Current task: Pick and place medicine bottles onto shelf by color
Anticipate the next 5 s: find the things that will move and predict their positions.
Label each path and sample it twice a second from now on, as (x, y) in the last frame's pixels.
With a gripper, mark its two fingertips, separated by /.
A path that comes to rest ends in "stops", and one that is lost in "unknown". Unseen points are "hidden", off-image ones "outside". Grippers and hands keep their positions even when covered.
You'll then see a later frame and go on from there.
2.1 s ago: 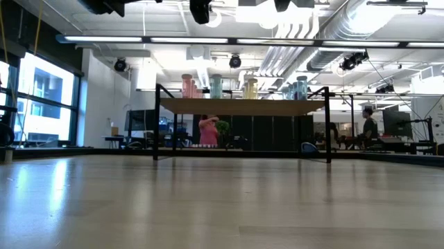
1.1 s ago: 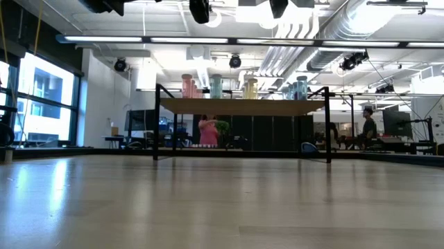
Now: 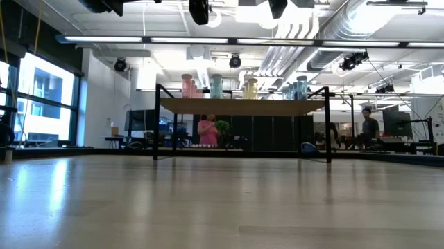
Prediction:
yellow medicine bottle: hidden hidden (234, 7) (231, 19) (231, 22) (232, 20) (233, 19) (234, 17) (234, 15) (234, 15) (238, 11)
robot's left gripper: outside outside (242, 6)/outside (237, 25)/(237, 17) (236, 28)/(236, 21) (237, 26)/(237, 19) (237, 27)/(238, 20) (239, 21)/(239, 14) (239, 21)/(239, 14) (239, 22)/(240, 11) (237, 26)/(239, 11)
robot's right gripper: outside outside outside outside outside/(237, 10) outside/(232, 18) outside/(231, 15) outside/(232, 14) (232, 2)/(232, 12) (232, 2)/(232, 12) (238, 0)/(238, 10)

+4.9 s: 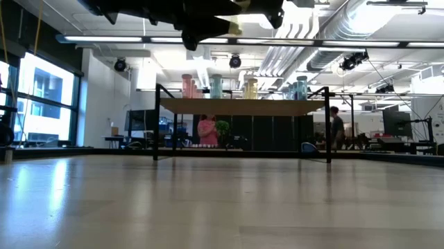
yellow medicine bottle: (238, 13) (240, 2) (245, 0) hidden (256, 73) (254, 79) (253, 85) stops
robot's left gripper: (238, 27)/(240, 12) (223, 15)/(225, 1) (212, 5)/outside (213, 5)/outside (213, 5)/outside (213, 5)/outside (212, 8)/outside stops
robot's right gripper: (236, 1)/(236, 11) outside outside (261, 8)/(262, 12) (256, 60)/(258, 64) (247, 73)/(250, 77) (246, 80)/(250, 83) (248, 82)/(252, 84) stops

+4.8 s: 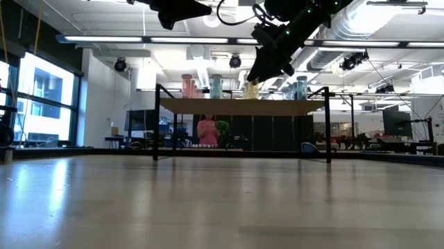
robot's left gripper: (211, 11)/outside (211, 11)/outside (211, 10)/outside (211, 10)/outside (211, 10)/outside (197, 5)/outside outside (138, 20)/(134, 6) (122, 49)/(116, 36) (118, 69)/(112, 58) (118, 66)/(111, 56)
robot's right gripper: (250, 83)/(253, 86) (250, 83)/(254, 86) (250, 85)/(257, 90) (248, 77)/(255, 82) (248, 64)/(255, 70) (252, 39)/(256, 46) (279, 19)/(279, 29) (318, 20)/(312, 33) (339, 46)/(331, 59) (350, 56)/(339, 69) (352, 69)/(342, 81)

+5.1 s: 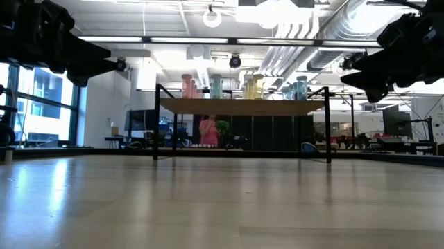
robot's right gripper: (351, 69)/(341, 81) (350, 79)/(341, 90) stops

